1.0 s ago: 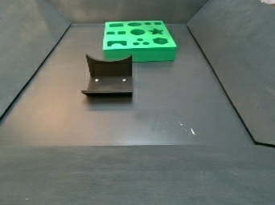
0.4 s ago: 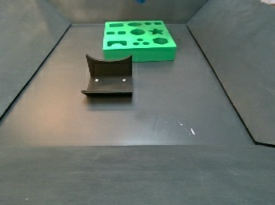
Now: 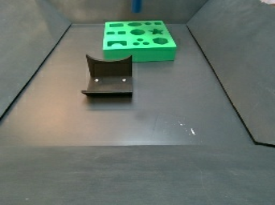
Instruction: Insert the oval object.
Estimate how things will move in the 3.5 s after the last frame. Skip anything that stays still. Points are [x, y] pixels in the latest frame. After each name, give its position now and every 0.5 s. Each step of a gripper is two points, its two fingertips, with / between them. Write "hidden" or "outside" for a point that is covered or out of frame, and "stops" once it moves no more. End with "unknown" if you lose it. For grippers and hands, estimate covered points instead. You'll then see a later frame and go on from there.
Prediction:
blue oval peg: [137, 4] [137, 4] [137, 6] [136, 8] [135, 11] [136, 14] [142, 20] [146, 23]
green block with shaped holes: [139, 41] [139, 41] [139, 41] [139, 41] [139, 41] [140, 42] [142, 44] [145, 45]
robot gripper: outside outside outside outside outside [137, 12]/[137, 10] [142, 19]/[142, 16] [144, 24]/[146, 21]

